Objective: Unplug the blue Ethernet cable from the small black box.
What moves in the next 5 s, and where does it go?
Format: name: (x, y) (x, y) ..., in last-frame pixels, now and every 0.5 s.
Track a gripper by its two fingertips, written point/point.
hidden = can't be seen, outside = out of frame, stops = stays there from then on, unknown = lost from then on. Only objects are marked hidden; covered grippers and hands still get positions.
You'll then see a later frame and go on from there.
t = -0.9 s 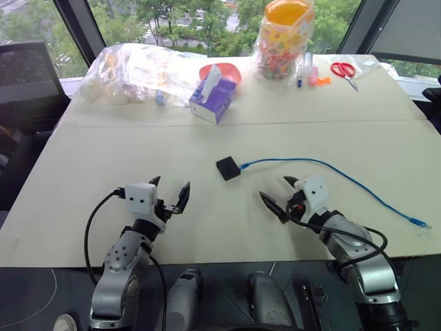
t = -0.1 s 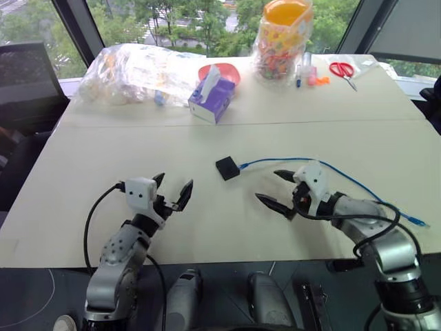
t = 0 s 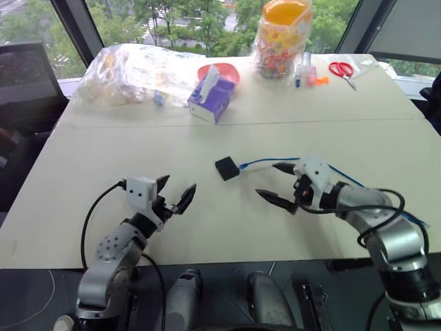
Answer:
small black box: (227, 168) (224, 168) (220, 168) (211, 160) (200, 149) (191, 142) (189, 150) (185, 153) (185, 155) (185, 158) (185, 159)
blue Ethernet cable: (339, 173) (335, 171) (331, 169) (317, 166) (300, 163) (286, 161) (285, 163) (283, 162) (286, 166) (290, 169) (293, 172)
left gripper: (170, 175)/(196, 183) (169, 174)/(194, 184) (168, 172)/(192, 185) (171, 163)/(194, 176) (177, 150)/(198, 163) (182, 140)/(203, 152) (196, 146)/(203, 152) (192, 151)/(198, 156) (192, 154)/(199, 160) (193, 158)/(199, 163) (194, 160)/(200, 165)
right gripper: (272, 165)/(255, 190) (253, 163)/(247, 186) (233, 161)/(240, 183) (223, 157)/(227, 168) (212, 149)/(214, 152) (204, 145)/(203, 141) (204, 151)/(203, 146) (207, 161)/(207, 130) (204, 160)/(205, 147) (202, 159)/(202, 164) (200, 159)/(200, 175)

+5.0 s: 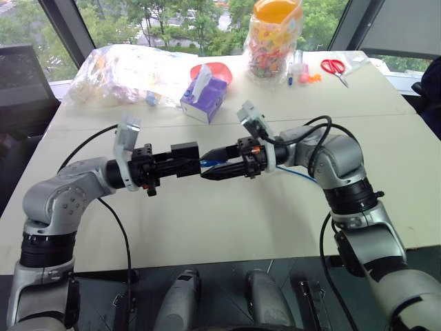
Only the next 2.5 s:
small black box: (185, 159) (189, 162) (195, 168) (208, 161) (213, 158) (213, 161)
blue Ethernet cable: (293, 172) (298, 171) (320, 162) (330, 157) stops
left gripper: (194, 160)/(200, 165) (197, 162)/(203, 168) (202, 168)/(208, 174) (212, 160)/(218, 165) (216, 155)/(224, 162) (209, 153)/(226, 166)
right gripper: (200, 159)/(200, 175) (209, 159)/(209, 165) (235, 140)/(235, 143) (260, 127)/(251, 135) (273, 139)/(256, 151) (276, 149)/(256, 162)

